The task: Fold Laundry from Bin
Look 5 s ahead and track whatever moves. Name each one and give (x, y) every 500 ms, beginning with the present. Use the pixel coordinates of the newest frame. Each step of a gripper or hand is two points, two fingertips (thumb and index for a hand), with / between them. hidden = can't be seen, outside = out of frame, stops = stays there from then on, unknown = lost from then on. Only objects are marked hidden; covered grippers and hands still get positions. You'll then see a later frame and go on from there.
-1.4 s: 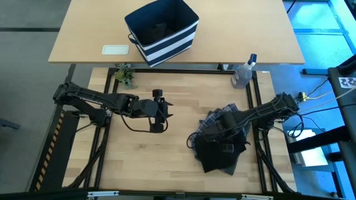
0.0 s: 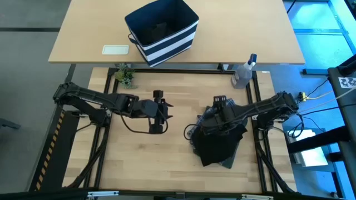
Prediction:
folded black garment: (218, 140) (218, 139) (217, 138) (219, 137) (222, 136) (225, 136) (232, 138) (238, 141) (240, 142) stops
folded blue plaid garment: (216, 127) (216, 127) (216, 127) (217, 127) (219, 126) (221, 126) (224, 128) (228, 130) (229, 131) stops
folded dark green garment: (219, 138) (219, 138) (219, 138) (220, 137) (221, 135) (223, 133) (227, 135) (230, 137) stops
robot's right gripper: (218, 118)/(217, 106) (214, 125)/(214, 118) (220, 129)/(221, 129) (233, 119)/(234, 119) (219, 116)/(219, 116) (217, 135)/(217, 135) (226, 137)/(226, 137) (208, 124)/(208, 124) (199, 127)/(199, 127) (217, 129)/(217, 129) (202, 126)/(202, 126)

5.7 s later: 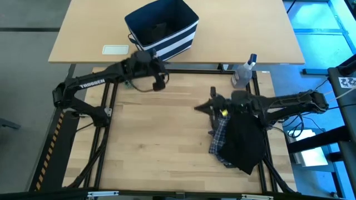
navy and white striped bin: (162, 32) (162, 32) (162, 32) (168, 33) (177, 40) (180, 55) (183, 69) (185, 70) (188, 68) (190, 66) (189, 54)
dark gray shorts: (157, 36) (157, 36) (157, 36) (162, 38) (170, 47) (173, 59) (176, 70) (179, 72) (184, 74) (188, 75) (191, 77)
human hand: outside (115, 187)/(111, 181) (118, 177)/(114, 171) (128, 184)/(123, 179) (134, 195)/(128, 191) outside outside outside outside outside outside
robot's left gripper: (170, 66)/(172, 74) (155, 44)/(159, 51) (151, 38)/(156, 45) (158, 56)/(158, 56) (168, 76)/(168, 76) (168, 92)/(168, 92) (169, 99)/(169, 99) (170, 101)/(170, 101) (171, 100)/(171, 100) (167, 90)/(167, 90) (165, 69)/(165, 69)
robot's right gripper: (194, 110)/(194, 110) (194, 91)/(194, 91) (195, 90)/(195, 90) (196, 85)/(196, 85) (197, 73)/(199, 70) (191, 69)/(195, 63) (183, 69)/(187, 64) (183, 69)/(187, 65) (181, 68)/(181, 68) (191, 63)/(191, 63) (211, 76)/(211, 76)

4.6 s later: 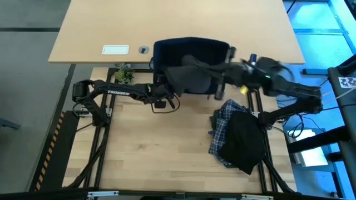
navy and white striped bin: (191, 66) (189, 51) (186, 37) (179, 30) (154, 25) (145, 28) (149, 30) (153, 31) (168, 33) (177, 45) (177, 47)
dark gray shorts: (189, 76) (192, 77) (195, 78) (192, 80) (200, 115) (201, 129) (195, 115) (193, 113) stops
human hand: outside outside (120, 184)/(121, 175) (114, 180)/(114, 172) (114, 179)/(113, 170) (116, 180)/(116, 171) (119, 183)/(120, 173) (116, 187)/(121, 178) (108, 189)/(116, 179) (104, 190)/(112, 181) (99, 190)/(107, 179)
robot's left gripper: (166, 87)/(166, 87) (164, 65)/(164, 65) (154, 51)/(154, 51) (150, 47)/(150, 47) (149, 45)/(149, 45) (154, 46)/(155, 50) (155, 46)/(158, 53) (156, 58)/(156, 59) (152, 58)/(152, 58) (150, 62)/(150, 62) (150, 52)/(149, 58)
robot's right gripper: (197, 66)/(197, 66) (212, 79)/(212, 79) (214, 85)/(214, 85) (216, 91)/(216, 91) (210, 97)/(210, 97) (206, 94)/(206, 94) (204, 84)/(204, 84) (203, 75)/(203, 75) (202, 75)/(202, 75) (202, 75)/(202, 75) (198, 77)/(198, 77)

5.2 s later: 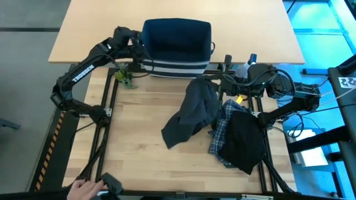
dark gray shorts: (191, 113) (189, 117) (187, 121) (185, 126) (184, 126) (184, 126) (183, 127) (179, 129) (174, 134) (172, 136) (171, 137)
robot's left gripper: (149, 47)/(148, 55) (156, 68)/(154, 77) (158, 101)/(155, 109) (154, 111)/(151, 118) (157, 114)/(155, 121) (164, 116)/(162, 124) (165, 116)/(163, 123) (166, 115)/(164, 122) (166, 113)/(165, 120) (165, 119)/(164, 126) (174, 120)/(174, 126)
robot's right gripper: (198, 77)/(198, 77) (184, 90)/(184, 90) (167, 113)/(167, 113) (165, 151)/(165, 149) (174, 141)/(173, 131) (195, 117)/(196, 110) (204, 108)/(206, 104) (198, 119)/(197, 115) (194, 135)/(192, 129) (202, 154)/(198, 148) (192, 130)/(192, 123)

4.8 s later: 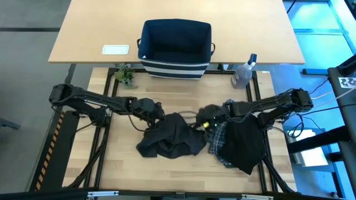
robot's left gripper: (168, 123)/(166, 129) (173, 113)/(174, 119) (171, 112)/(172, 117) (174, 115)/(175, 120) (178, 121)/(178, 121) (170, 122)/(170, 122) (168, 131)/(168, 131) (167, 132)/(167, 132) (165, 124)/(163, 128) (167, 110)/(165, 119) (169, 110)/(166, 119)
robot's right gripper: (194, 139)/(193, 132) (192, 131)/(192, 125) (193, 132)/(192, 126) (192, 132)/(192, 125) (192, 127)/(192, 121) (185, 125)/(184, 118) (177, 125)/(176, 117) (174, 126)/(173, 119) (173, 112)/(173, 112) stops

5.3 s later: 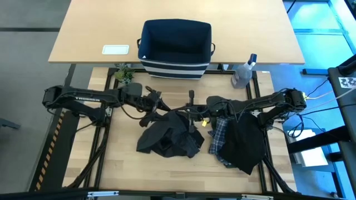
dark gray shorts: (170, 135) (169, 135) (166, 133) (161, 131) (152, 125) (149, 118) (150, 112) (149, 108) (155, 106) (161, 99) (167, 91)
robot's left gripper: (171, 112)/(168, 120) (174, 112)/(171, 120) (172, 117)/(172, 117) (154, 114)/(154, 115) (144, 108)/(144, 109) (144, 94)/(144, 95) (139, 86)/(139, 87) (133, 79)/(133, 79) (134, 78)/(134, 79) (136, 79)/(136, 79) (132, 69)/(132, 69)
robot's right gripper: (172, 110)/(172, 110) (172, 109)/(172, 109) (171, 110)/(171, 110) (185, 111)/(185, 102) (179, 130)/(177, 122) (171, 135)/(169, 127) (172, 127)/(173, 120) (170, 130)/(170, 123) (177, 121)/(177, 121) (205, 85)/(205, 85) (210, 68)/(211, 68)

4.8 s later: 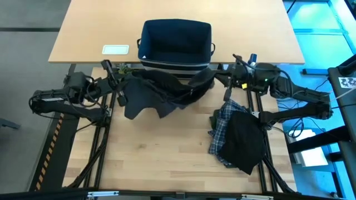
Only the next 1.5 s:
robot's left gripper: (135, 74)/(136, 75) (133, 73)/(134, 74) (137, 77)/(138, 78) (139, 82)/(139, 82)

